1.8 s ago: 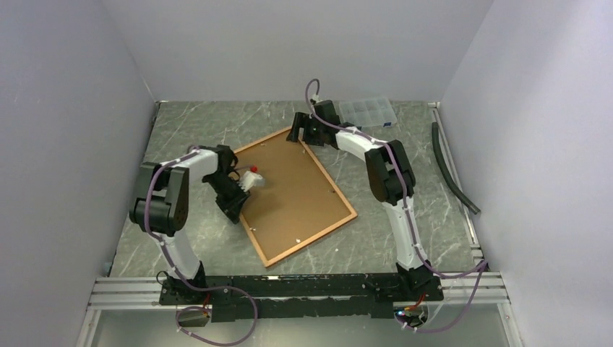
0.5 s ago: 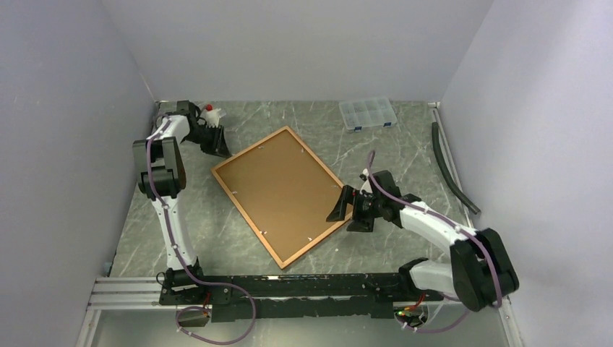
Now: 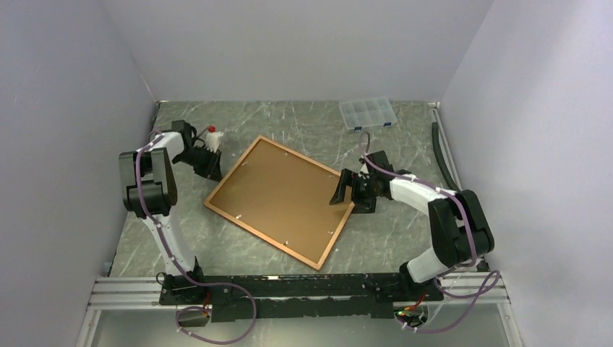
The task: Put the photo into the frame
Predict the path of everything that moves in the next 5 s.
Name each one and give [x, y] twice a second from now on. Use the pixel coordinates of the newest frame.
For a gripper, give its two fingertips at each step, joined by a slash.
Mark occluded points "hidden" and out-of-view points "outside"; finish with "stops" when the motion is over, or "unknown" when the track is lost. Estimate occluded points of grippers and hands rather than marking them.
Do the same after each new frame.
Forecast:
robot's left gripper: [222, 181]/[224, 181] [220, 209]/[222, 209] [227, 191]/[228, 190] [230, 194]/[230, 193] [230, 194]/[230, 193] [230, 194]/[230, 193] [230, 194]/[230, 193] [214, 185]/[217, 184] [204, 177]/[213, 179] [200, 176]/[212, 182] [205, 196]/[216, 214]
robot's right gripper: [330, 202]/[351, 211] [340, 172]/[362, 178] [265, 166]/[284, 168] [231, 181]/[249, 184] [227, 181]/[244, 184] [225, 180]/[241, 183] [225, 180]/[240, 184] [257, 201]/[273, 191] [282, 249]/[289, 237] [286, 247]/[288, 242] [275, 237]/[277, 232]

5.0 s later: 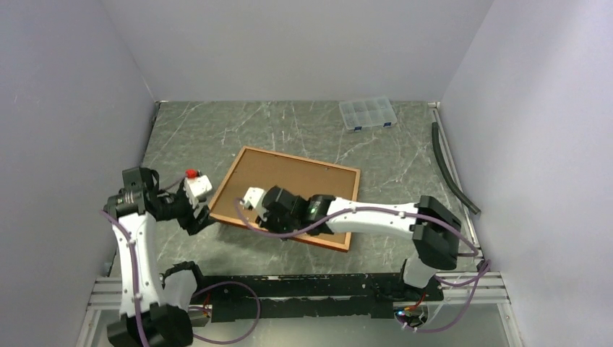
wooden picture frame with sunset photo: [288, 197] [281, 190] [281, 182] [283, 175] [284, 171] [279, 168] [288, 158] [302, 158] [296, 170] [289, 179] [289, 183]
robot's left gripper: [206, 200]/[216, 219] [211, 185]/[215, 213] [231, 179]/[230, 189] [230, 171]/[229, 177] [229, 171]/[228, 177] [219, 147]/[223, 177] [190, 125]/[204, 151] [197, 155]/[208, 170] [204, 188]/[213, 196] stops
robot's right gripper: [273, 231]/[275, 227] [261, 208]/[263, 204] [261, 200]/[264, 196] [268, 201]/[280, 172] [283, 189]/[289, 171] [275, 173]/[278, 165] [284, 149]/[289, 144] [318, 122]/[322, 122] [323, 156]/[325, 158] [322, 166]/[325, 171] [320, 169]/[331, 177]

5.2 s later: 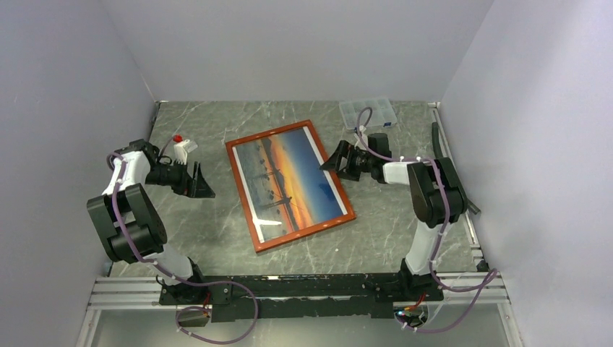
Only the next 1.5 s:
robot's left gripper: [202, 190]/[215, 194] [204, 176]/[222, 179] [211, 177]/[230, 182] [201, 176]/[223, 178]
robot's right gripper: [322, 167]/[336, 174] [366, 151]/[392, 159] [394, 172]/[421, 179] [395, 171]/[421, 178]

